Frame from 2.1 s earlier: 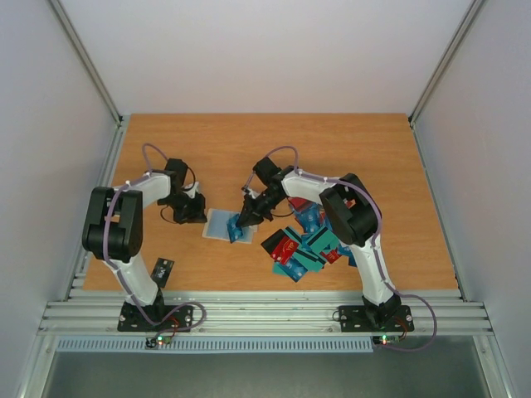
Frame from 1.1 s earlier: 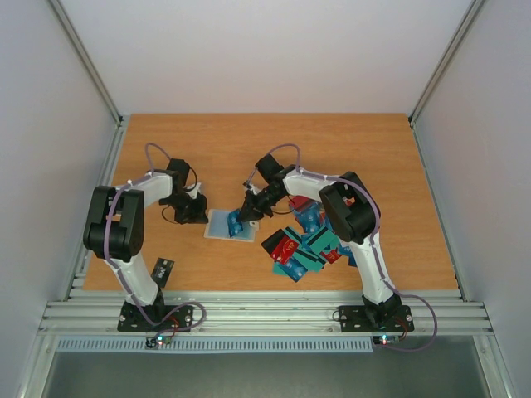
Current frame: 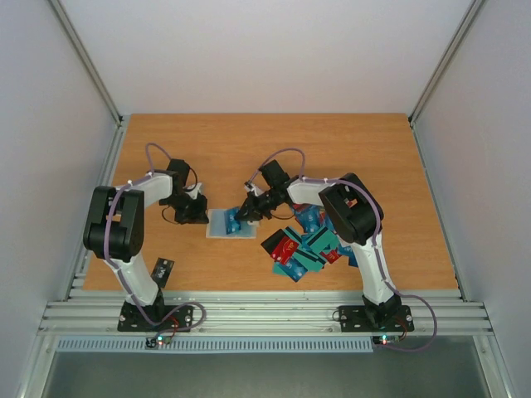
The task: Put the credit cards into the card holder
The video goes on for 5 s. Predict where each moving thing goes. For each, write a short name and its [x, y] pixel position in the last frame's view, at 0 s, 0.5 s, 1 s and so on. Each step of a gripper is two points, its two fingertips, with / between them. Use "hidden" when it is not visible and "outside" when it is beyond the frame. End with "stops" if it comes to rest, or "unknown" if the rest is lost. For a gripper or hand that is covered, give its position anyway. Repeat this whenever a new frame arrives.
beige card holder: [231, 224] [233, 223] [235, 222] [238, 223] [248, 225] stops
blue credit card: [232, 221] [232, 221] [233, 221] [237, 222] [246, 223] [248, 223] [248, 223] [248, 223] [247, 223] [243, 224] [239, 225]
robot's left gripper: [209, 222]/[209, 222] [211, 224]/[211, 224] [212, 224]/[212, 224] [212, 224]/[212, 224] [212, 224]/[212, 224] [216, 227]/[216, 227] [218, 229]/[218, 229] stops
robot's right gripper: [236, 220]/[236, 220] [234, 219]/[234, 219] [233, 221]/[234, 221] [231, 221]/[237, 221] [240, 224]/[250, 221] [249, 220]/[258, 216] [261, 221]/[262, 220] [257, 223]/[259, 222] [256, 223]/[257, 222] [251, 224]/[252, 223] [246, 225]/[247, 224]

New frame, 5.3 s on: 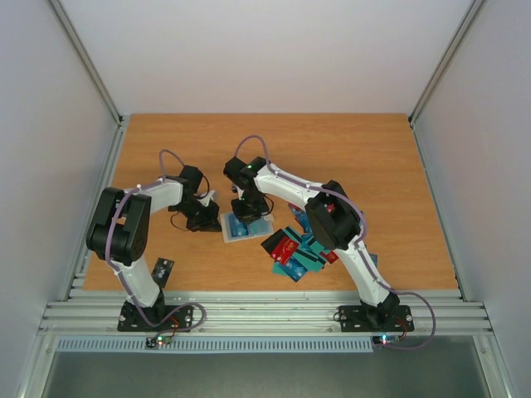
robot's left gripper: [222, 230]/[222, 230] [222, 230]/[222, 230] [222, 230]/[222, 230] [222, 230]/[222, 230] [222, 230]/[222, 230] [216, 227]/[219, 226] [211, 237]/[222, 234] [214, 234]/[224, 230] [216, 234]/[226, 231] [219, 232]/[228, 228] [223, 229]/[231, 226]
robot's right gripper: [244, 225]/[245, 224] [247, 223]/[249, 222] [249, 224]/[250, 223] [245, 225]/[248, 223] [241, 227]/[244, 225] [251, 210]/[258, 205] [264, 220]/[280, 213] [261, 222]/[275, 212] [271, 219]/[274, 217] [270, 221]/[270, 221] [265, 226]/[266, 226]

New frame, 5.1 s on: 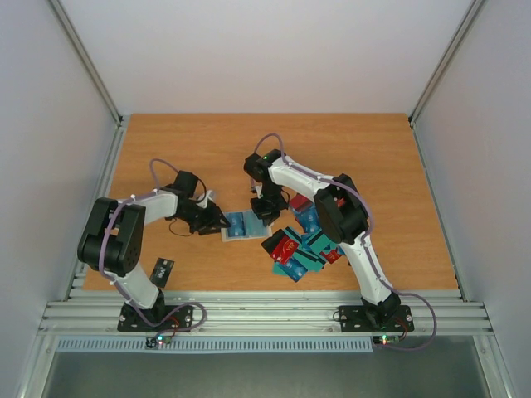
robot's left gripper: [223, 229]/[231, 225] [226, 221]/[233, 217] [231, 212]/[236, 210] [241, 216]/[245, 215] [247, 223]/[251, 221] [247, 222]/[251, 221] [238, 210]/[247, 208] [232, 219]/[241, 218] [238, 222]/[246, 221] stops
robot's right gripper: [265, 226]/[265, 226] [261, 228]/[262, 228] [256, 228]/[257, 228] [254, 228]/[254, 227] [258, 224]/[258, 224] [262, 224]/[262, 224] [262, 226]/[263, 226] [261, 225]/[261, 225] [259, 221]/[259, 221] [253, 223]/[256, 223] [251, 221]/[255, 221]

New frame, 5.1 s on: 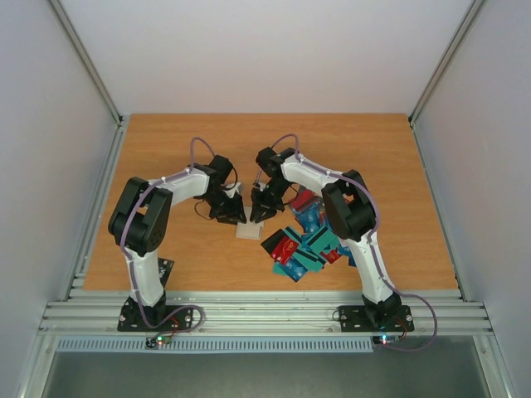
robot's right gripper: [251, 221]/[255, 221] [251, 221]/[254, 221] [251, 220]/[255, 220] [250, 220]/[255, 220] [249, 220]/[255, 220] [247, 219]/[255, 220] [247, 219]/[255, 220] [248, 218]/[255, 220] [248, 217]/[255, 219] [248, 215]/[255, 217] [250, 210]/[255, 211]

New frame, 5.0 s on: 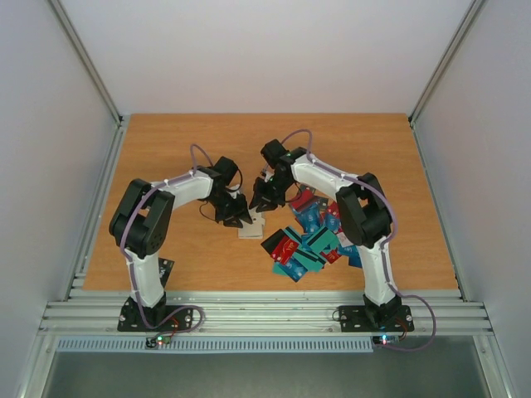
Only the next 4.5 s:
robot's left gripper: [244, 227]/[252, 224] [244, 227]/[252, 224] [243, 225]/[255, 222] [234, 217]/[246, 215] [223, 208]/[237, 206] [234, 214]/[243, 213] [237, 216]/[244, 215] stops
robot's right gripper: [249, 210]/[255, 211] [258, 220]/[259, 220] [258, 222]/[258, 222] [254, 221]/[255, 221] [252, 219]/[253, 219] [250, 218]/[250, 218] stops

